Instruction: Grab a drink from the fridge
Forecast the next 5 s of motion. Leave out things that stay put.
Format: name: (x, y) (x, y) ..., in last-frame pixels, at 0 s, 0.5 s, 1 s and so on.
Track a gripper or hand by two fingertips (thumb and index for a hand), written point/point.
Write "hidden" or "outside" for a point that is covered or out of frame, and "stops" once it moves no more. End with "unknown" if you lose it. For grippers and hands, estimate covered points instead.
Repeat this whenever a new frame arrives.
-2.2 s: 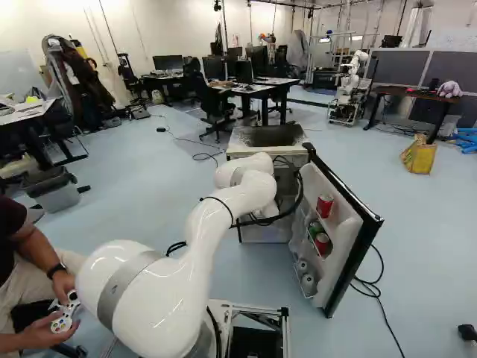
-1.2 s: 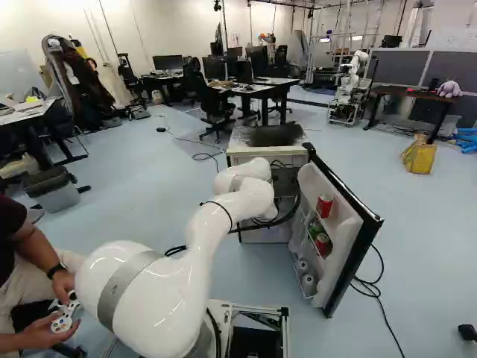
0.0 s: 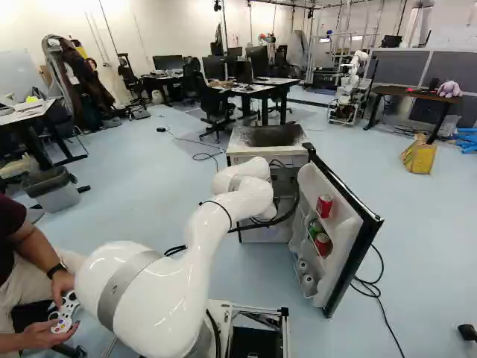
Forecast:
hand on the left: (58, 321)/(78, 323) (58, 321)/(78, 322) (59, 319)/(76, 323) (60, 319)/(76, 323) (61, 319)/(77, 323) (64, 318)/(81, 323) (67, 317)/(84, 324) (72, 315)/(89, 323) (77, 313)/(92, 321) stops
hand on the right: (59, 307)/(77, 298) (57, 307)/(77, 298) (57, 307)/(77, 297) (57, 307)/(77, 297) (59, 307)/(78, 297) (64, 307)/(80, 298) (69, 307)/(81, 299) (75, 305)/(83, 299) stops
robot's right gripper: (257, 179)/(263, 179) (255, 182)/(262, 181) (255, 186)/(261, 186) (254, 190)/(261, 190) (256, 195)/(258, 195) (256, 195)/(258, 195) (249, 195)/(266, 196) (247, 195)/(268, 196) (246, 191)/(267, 191) (247, 187)/(267, 186) (249, 186)/(269, 185)

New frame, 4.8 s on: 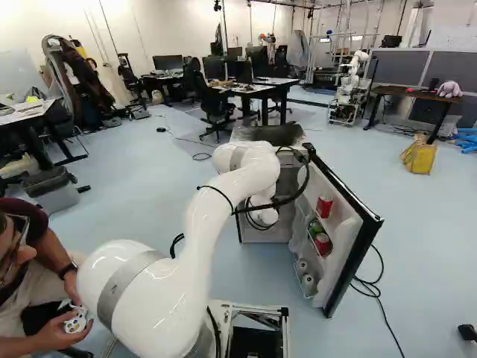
robot's right gripper: (248, 186)/(268, 185) (250, 185)/(269, 184) (250, 183)/(268, 180) (249, 182)/(267, 178) (249, 181)/(266, 178) (251, 180)/(264, 178) stops

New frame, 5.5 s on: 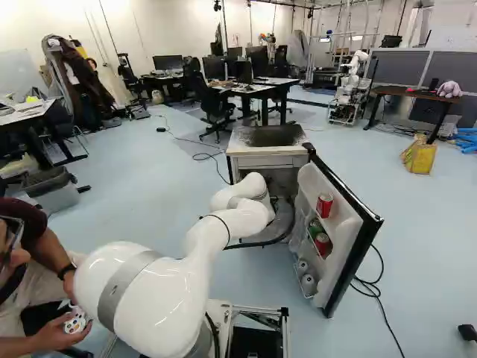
hand on the left: (75, 314)/(91, 321) (76, 314)/(92, 321) (76, 314)/(93, 322) (75, 314)/(94, 322) (73, 316)/(94, 322) (72, 319)/(94, 322) (70, 322)/(94, 322) stops

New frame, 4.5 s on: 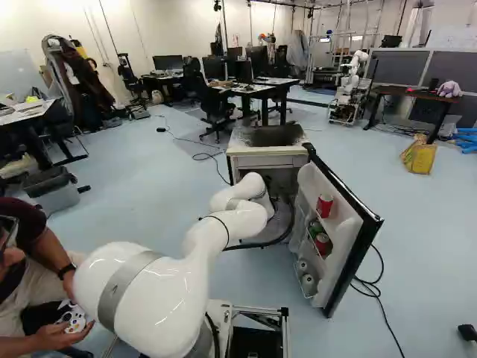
hand on the left: (69, 324)/(93, 322) (69, 323)/(93, 321) (68, 324)/(91, 321) (68, 324)/(89, 321) (68, 323)/(89, 321) (68, 323)/(90, 321) (70, 321)/(90, 322) (67, 317)/(86, 320) (63, 313)/(82, 318) (56, 303)/(72, 311) (48, 292)/(64, 302)
hand on the right: (75, 301)/(85, 298) (75, 302)/(85, 298) (72, 303)/(84, 298) (70, 304)/(83, 298) (69, 304)/(83, 298) (69, 304)/(83, 298) (69, 304)/(83, 298) (65, 302)/(81, 295) (61, 300)/(79, 291) (52, 292)/(77, 285) (44, 282)/(76, 282)
robot's right gripper: (250, 179)/(263, 176) (252, 178)/(261, 176) (253, 178)/(260, 176) (253, 180)/(260, 178) (253, 182)/(260, 180) (253, 182)/(260, 181) (253, 186)/(260, 185) (252, 190)/(260, 190) (252, 193)/(260, 193) (252, 194)/(260, 194) (254, 195)/(263, 196)

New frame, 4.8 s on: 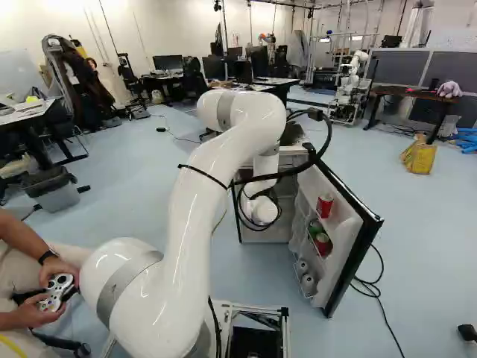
robot's right gripper: (253, 194)/(262, 195) (255, 195)/(265, 196) (256, 191)/(265, 192) (255, 186)/(265, 187) (255, 181)/(265, 182) (257, 175)/(267, 175) (259, 168)/(269, 169) (259, 160)/(270, 161) (256, 151)/(267, 152) (254, 143)/(265, 144) (254, 141)/(265, 141)

